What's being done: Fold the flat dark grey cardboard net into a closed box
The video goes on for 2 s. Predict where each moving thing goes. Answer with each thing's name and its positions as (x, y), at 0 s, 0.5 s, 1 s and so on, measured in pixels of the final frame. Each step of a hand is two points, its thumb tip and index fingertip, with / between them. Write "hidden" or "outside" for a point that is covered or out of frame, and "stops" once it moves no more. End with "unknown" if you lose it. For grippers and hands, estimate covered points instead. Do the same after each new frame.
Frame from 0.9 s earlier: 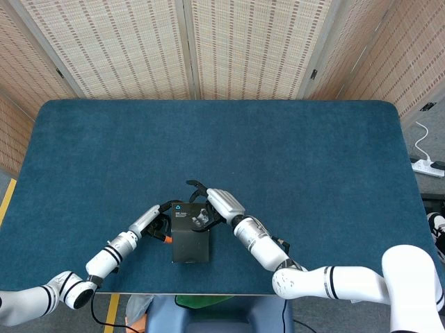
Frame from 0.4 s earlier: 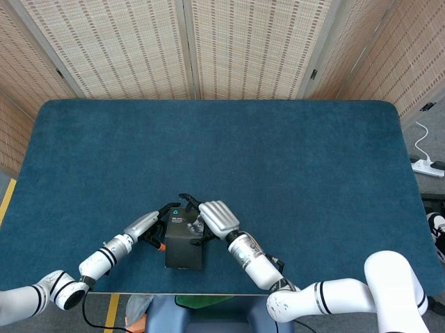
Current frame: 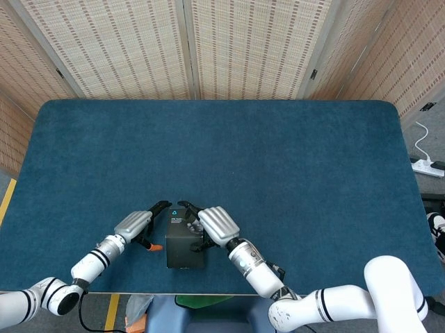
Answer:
dark grey cardboard box: (186, 239) (187, 232) (186, 228) (191, 232) (191, 232)
left robot hand: (163, 248)/(172, 204) (151, 233)/(155, 188) (154, 232)/(158, 187) (143, 223)/(145, 177) (95, 223)/(85, 178)
right robot hand: (193, 248)/(186, 216) (195, 247)/(178, 214) (195, 246)/(184, 228) (209, 234)/(194, 210) (308, 221)/(302, 186)

